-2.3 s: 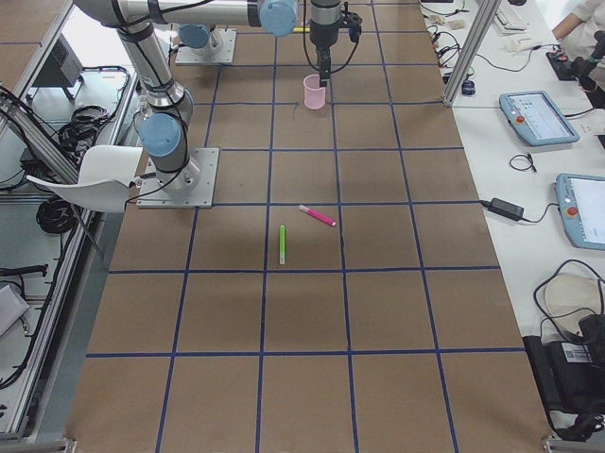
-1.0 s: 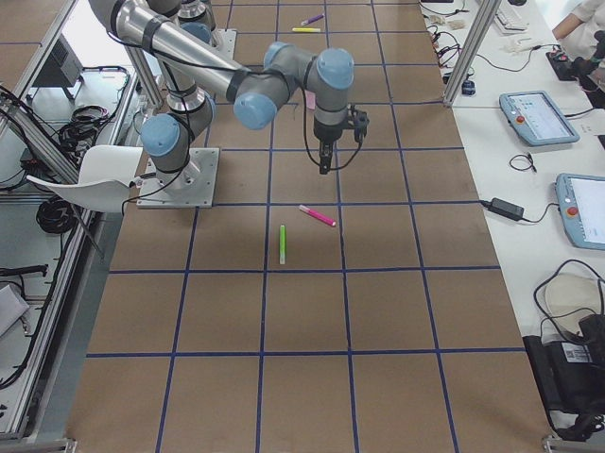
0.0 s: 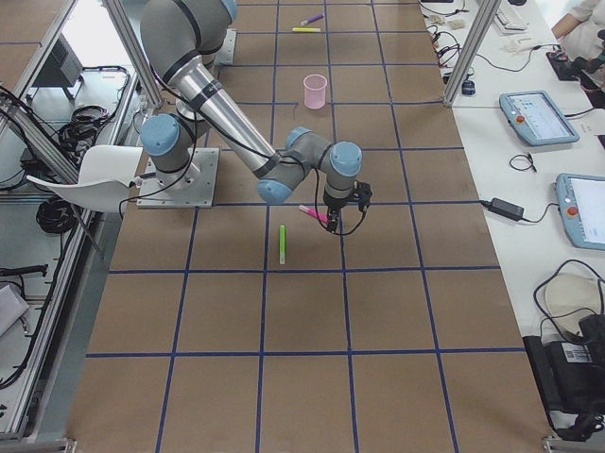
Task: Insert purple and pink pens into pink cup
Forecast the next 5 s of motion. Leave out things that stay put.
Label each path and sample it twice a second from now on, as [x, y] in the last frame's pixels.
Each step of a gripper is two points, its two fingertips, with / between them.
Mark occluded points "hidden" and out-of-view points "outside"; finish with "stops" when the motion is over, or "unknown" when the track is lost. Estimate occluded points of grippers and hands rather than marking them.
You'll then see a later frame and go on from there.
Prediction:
pink pen: [318, 215] [318, 215] [318, 215] [320, 213] [326, 197] [327, 148] [328, 99] [329, 71] [328, 71] [328, 72] [325, 77]
robot's left gripper: outside outside outside/[330, 3] [323, 8]/[333, 16] [321, 13]/[331, 21] [319, 17]/[326, 24] [318, 18]/[324, 24] [321, 18]/[322, 20] [326, 5]/[328, 6] [326, 3]/[328, 4] outside/[330, 1]
robot's right gripper: [331, 207]/[329, 230] [329, 212]/[327, 231] [329, 215]/[327, 230] [329, 220]/[328, 225] [343, 199]/[343, 204] [353, 139]/[353, 142] [346, 85]/[345, 89] [336, 59]/[335, 63] [338, 59]/[337, 62] [338, 65]/[337, 68] [335, 72]/[334, 75]

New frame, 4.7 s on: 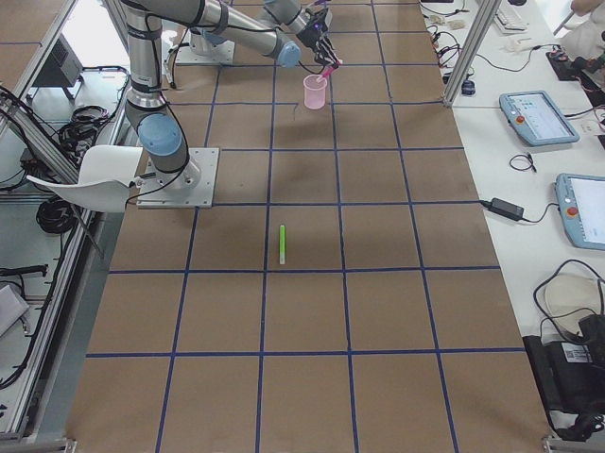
pink pen: [328, 72] [323, 80] [319, 88] stops
purple pen: hidden hidden hidden hidden [347, 10] [343, 22] [337, 41] [330, 60] [321, 79] [318, 85] [317, 89]
robot's left gripper: [326, 3]/[328, 4] outside outside outside [354, 0]/[356, 2] [347, 25]/[349, 27] [342, 40]/[344, 42] [338, 49]/[341, 51] [334, 60]/[337, 62] [331, 64]/[334, 67] [326, 56]/[338, 68]
robot's right gripper: [338, 66]/[337, 69] [335, 74]/[334, 76] [335, 72]/[333, 78] [342, 59]/[338, 75] [348, 64]/[347, 81] [342, 77]/[344, 95] [326, 66]/[330, 84] [314, 63]/[318, 82] stops

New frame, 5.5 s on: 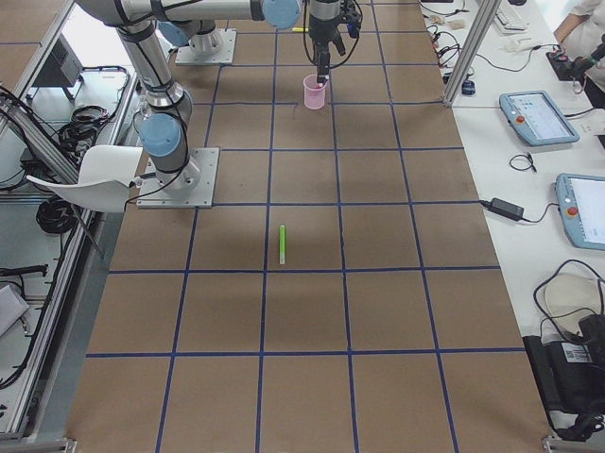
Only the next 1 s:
robot's left gripper: [336, 39]/[343, 55] [337, 16]/[340, 31] outside/[335, 11]

